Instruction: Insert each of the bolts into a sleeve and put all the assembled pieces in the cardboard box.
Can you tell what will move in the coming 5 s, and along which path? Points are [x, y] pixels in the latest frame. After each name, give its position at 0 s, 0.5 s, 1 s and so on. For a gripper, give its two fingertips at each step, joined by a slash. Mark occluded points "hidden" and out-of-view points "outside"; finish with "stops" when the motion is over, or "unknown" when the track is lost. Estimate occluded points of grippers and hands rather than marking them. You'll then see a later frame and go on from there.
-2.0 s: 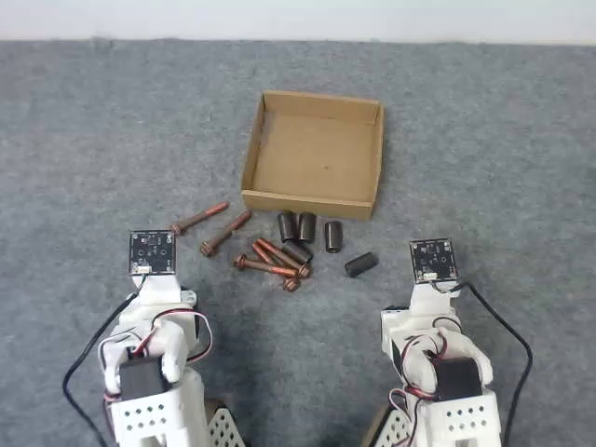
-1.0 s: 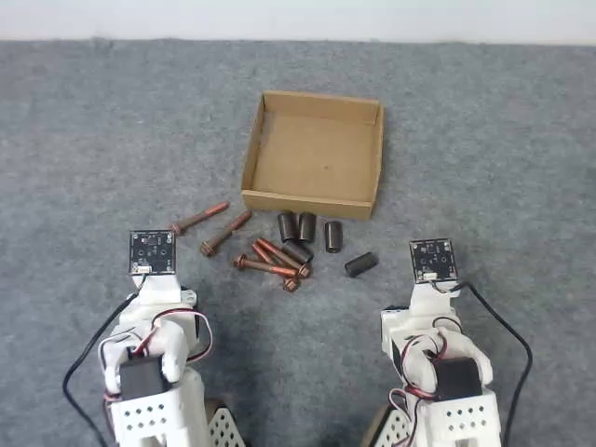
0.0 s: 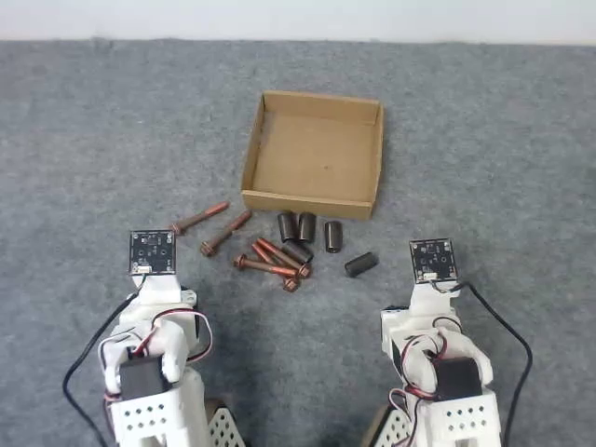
left gripper: [173, 303]/[182, 303] [169, 279]/[177, 279] [165, 256]/[173, 256] [155, 243]/[163, 242] [157, 245]/[166, 243] [178, 269]/[186, 267] stops
right gripper: [406, 314]/[414, 313] [406, 314]/[414, 313] [406, 314]/[414, 313] [406, 314]/[414, 313] [406, 314]/[414, 313] [406, 314]/[414, 313] [406, 314]/[414, 313] [428, 296]/[437, 296] [413, 292]/[421, 289] [386, 292]/[393, 287] [365, 292]/[371, 282]

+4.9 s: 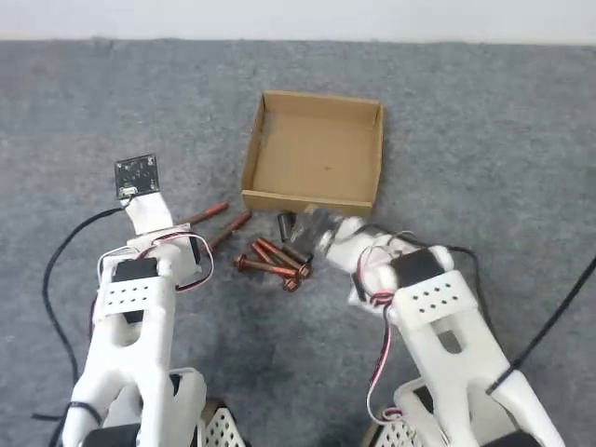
right gripper: [365, 292]/[372, 285] [364, 292]/[367, 272] [363, 282]/[362, 257] [364, 271]/[360, 249] [365, 264]/[359, 247] [393, 270]/[401, 260] [411, 274]/[428, 269] [416, 275]/[432, 269] [419, 276]/[436, 270] [418, 278]/[435, 272] [416, 288]/[433, 281]

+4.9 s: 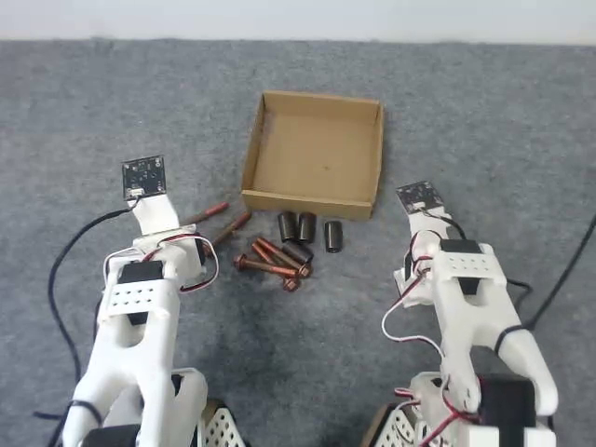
copper-colored bolt: [226, 234] [226, 234] [226, 234] [226, 234] hidden hidden [226, 237] [226, 250] [226, 262] [227, 280] [228, 298]
left gripper: [183, 271]/[191, 269] [183, 265]/[193, 263] [184, 258]/[198, 257] [188, 248]/[209, 248] [194, 242]/[220, 246] [201, 239]/[229, 247] [201, 237]/[224, 252] [202, 246]/[217, 265] [204, 262]/[211, 274] [204, 280]/[211, 291] [205, 298]/[211, 309]

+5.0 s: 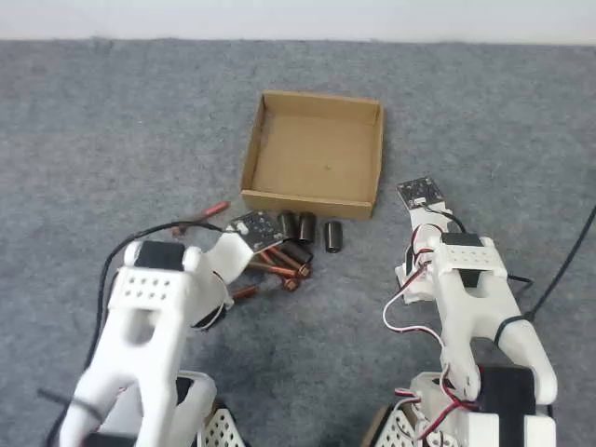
copper-colored bolt: [228, 298] [227, 293] [226, 287] [222, 281] [214, 273] [210, 268] [210, 269] [210, 269] [211, 267] [211, 269] [210, 278]
left gripper: [205, 298]/[211, 309] [204, 290]/[210, 301] [203, 282]/[208, 293] [200, 271]/[205, 281] [195, 260]/[204, 264] [192, 258]/[208, 252] [190, 262]/[215, 250] [189, 260]/[214, 248] [194, 257]/[211, 248] [198, 255]/[210, 250] [199, 263]/[210, 259]
right gripper: [417, 286]/[434, 279] [417, 286]/[434, 279] [417, 286]/[434, 279] [417, 286]/[434, 279] [417, 286]/[434, 279] [417, 286]/[434, 279] [417, 286]/[434, 279] [417, 286]/[434, 279] [417, 286]/[434, 279] [417, 286]/[434, 279] [417, 262]/[434, 256]

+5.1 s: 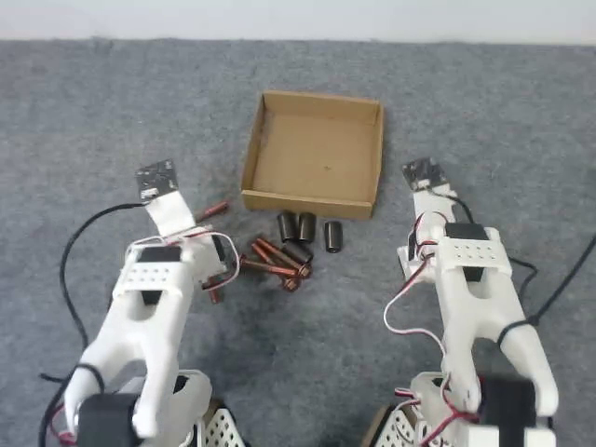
black metal sleeve: hidden hidden [360, 139] [351, 144] [345, 199] [318, 225] [305, 234] [300, 240] [287, 255] [282, 261] [282, 262]
copper-colored bolt: [210, 279] [210, 277] [210, 277] [210, 277] [210, 276] [212, 267] [221, 218] [231, 197] [240, 205] [251, 212] [263, 224]
left gripper: [199, 265]/[210, 262] [199, 264]/[210, 260] [199, 264]/[210, 260] [199, 264]/[210, 260] [199, 262]/[210, 258] [202, 254]/[213, 251] [212, 205]/[224, 202] [222, 186]/[235, 183] [230, 193]/[244, 191] [242, 199]/[256, 199] [253, 211]/[268, 212]
right gripper: [417, 256]/[434, 250] [392, 182]/[410, 176] [351, 144]/[370, 137] [340, 147]/[360, 143] [334, 202]/[355, 198] [308, 230]/[327, 223] [295, 241]/[315, 232] [290, 246]/[310, 236] [279, 261]/[297, 250] [275, 267]/[292, 256] [274, 267]/[291, 256]

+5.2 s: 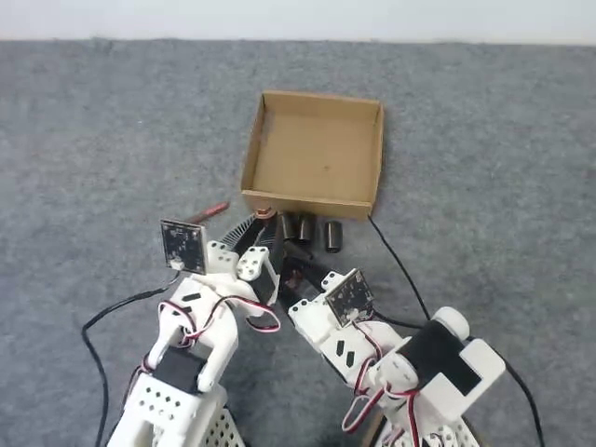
black metal sleeve: [281, 262] [281, 262] hidden hidden [290, 261] [290, 261] [290, 261] [289, 256] [287, 249] [299, 212] [315, 168]
copper-colored bolt: [266, 230] [271, 241] [278, 254] [283, 257] [288, 261] [289, 262] [289, 262] [288, 258] [288, 251] [300, 214] [316, 170]
left gripper: [258, 217]/[273, 219] [262, 228]/[277, 230] [267, 240]/[286, 245] [270, 240]/[297, 250] [272, 241]/[309, 254] [220, 219]/[260, 217] [169, 218]/[198, 209] [161, 230]/[177, 225] [166, 239]/[175, 237] stops
right gripper: [274, 267]/[291, 256] [274, 267]/[291, 256] [275, 267]/[293, 256] [278, 266]/[296, 255] [281, 266]/[298, 254] [281, 265]/[299, 253] [281, 265]/[299, 253] [280, 261]/[299, 249] [279, 255]/[298, 243] [290, 217]/[310, 206] [305, 172]/[325, 162]

